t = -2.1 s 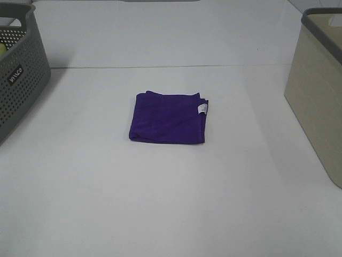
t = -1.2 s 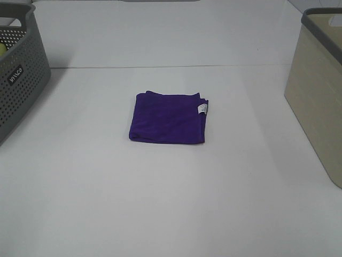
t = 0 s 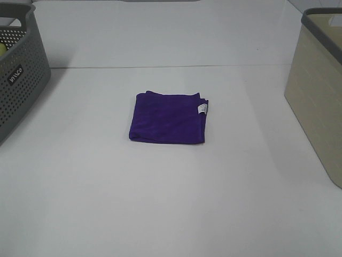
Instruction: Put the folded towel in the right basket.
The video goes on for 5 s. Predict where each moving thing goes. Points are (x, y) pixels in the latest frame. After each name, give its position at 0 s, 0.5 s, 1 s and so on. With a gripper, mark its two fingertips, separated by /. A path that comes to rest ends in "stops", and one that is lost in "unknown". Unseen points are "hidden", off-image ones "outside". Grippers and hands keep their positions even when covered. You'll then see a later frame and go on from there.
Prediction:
black robot gripper: outside outside outside outside outside (316, 79)/(341, 93) (279, 28)/(336, 43) (236, 39)/(288, 54) (216, 66)/(262, 79) (195, 93)/(236, 104) (181, 108)/(218, 118)

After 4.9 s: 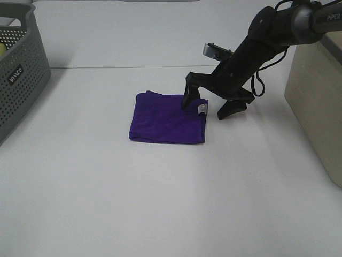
folded purple towel: (168, 118) (162, 119) (136, 117) (157, 77) (179, 37) (299, 2) hidden hidden hidden hidden hidden
black robot gripper: (183, 109)/(220, 119) (172, 108)/(203, 117) (146, 119)/(158, 120) outside outside outside outside outside outside outside outside

